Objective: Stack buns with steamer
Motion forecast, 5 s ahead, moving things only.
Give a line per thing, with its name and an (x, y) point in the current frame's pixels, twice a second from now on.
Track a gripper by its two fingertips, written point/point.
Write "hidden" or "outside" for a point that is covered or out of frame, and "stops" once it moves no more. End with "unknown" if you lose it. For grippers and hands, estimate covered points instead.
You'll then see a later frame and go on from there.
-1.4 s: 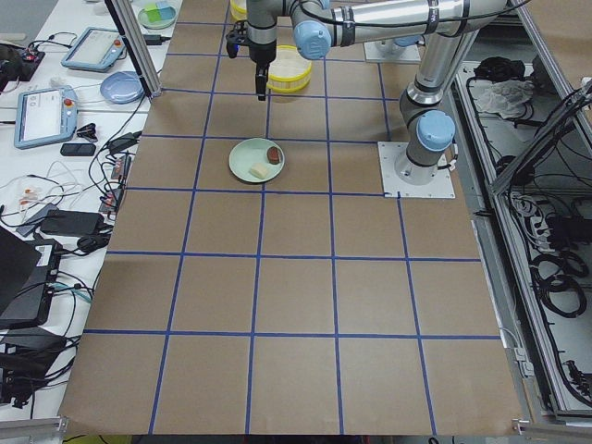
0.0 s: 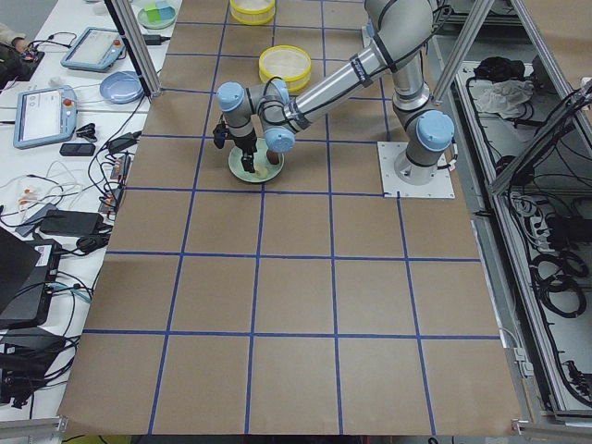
pale yellow bun: (259, 171) (260, 171) (261, 170) (258, 165) (255, 158) (254, 126) (263, 87) (274, 66) (283, 59) (282, 64) (281, 66)
robot's left gripper: (254, 171)/(256, 152) (251, 174)/(254, 156) (255, 175)/(256, 163) (260, 175)/(261, 166) (255, 167)/(255, 165) (252, 132)/(252, 130) (264, 88)/(264, 86) (275, 62)/(274, 60) (282, 62)/(282, 60) (285, 67)/(282, 54) (285, 68)/(282, 51)
robot's right gripper: outside outside (261, 0)/outside outside outside outside outside outside outside stops

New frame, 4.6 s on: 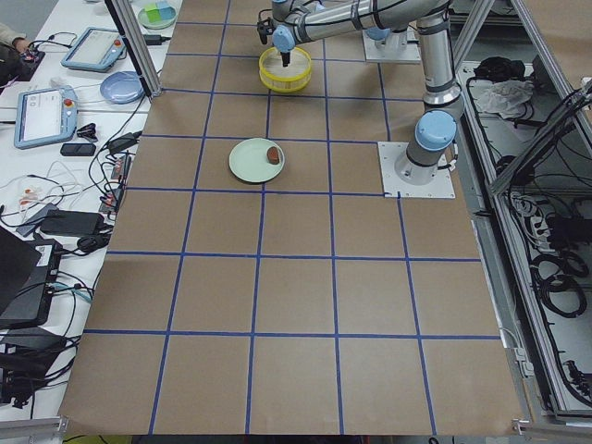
yellow steamer basket: hidden hidden hidden hidden hidden (281, 41) (284, 44) (287, 50) stops
robot's left gripper: (286, 68)/(282, 52) (285, 68)/(282, 51) (279, 65)/(276, 47) (266, 79)/(264, 63) (259, 110)/(256, 94) (262, 141)/(260, 124) (270, 156)/(267, 140) (272, 163)/(268, 146) stops
robot's right gripper: outside outside outside outside outside (286, 23)/(287, 22) (290, 33)/(291, 31) (291, 37)/(292, 36) (289, 39)/(289, 37) stops

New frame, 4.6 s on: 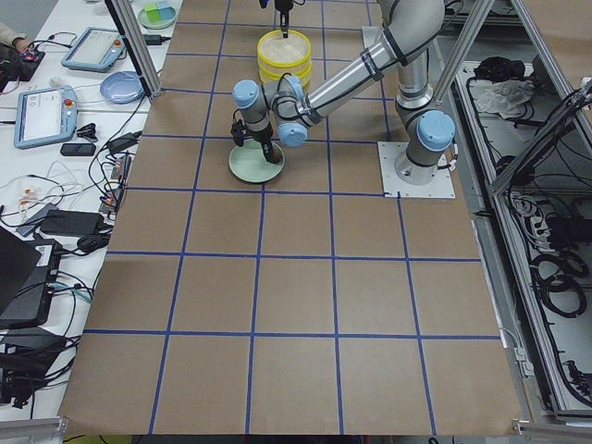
brown bun: (273, 156) (268, 150) (263, 144) (261, 131) (269, 96) (276, 61) (280, 51) (278, 45) (266, 46) (267, 49) (267, 53)
robot's left gripper: (273, 162)/(270, 146) (273, 160)/(271, 151) (270, 156)/(270, 153) (257, 139)/(257, 136) (262, 101)/(262, 99) (275, 66)/(274, 64) (280, 48)/(278, 46) (284, 50)/(280, 44) (284, 50)/(275, 35) (267, 61)/(263, 42) (260, 72)/(261, 53)
robot's right gripper: (287, 40)/(288, 39) (287, 41)/(288, 40) (287, 41)/(288, 39) (282, 19)/(284, 8) outside outside stops

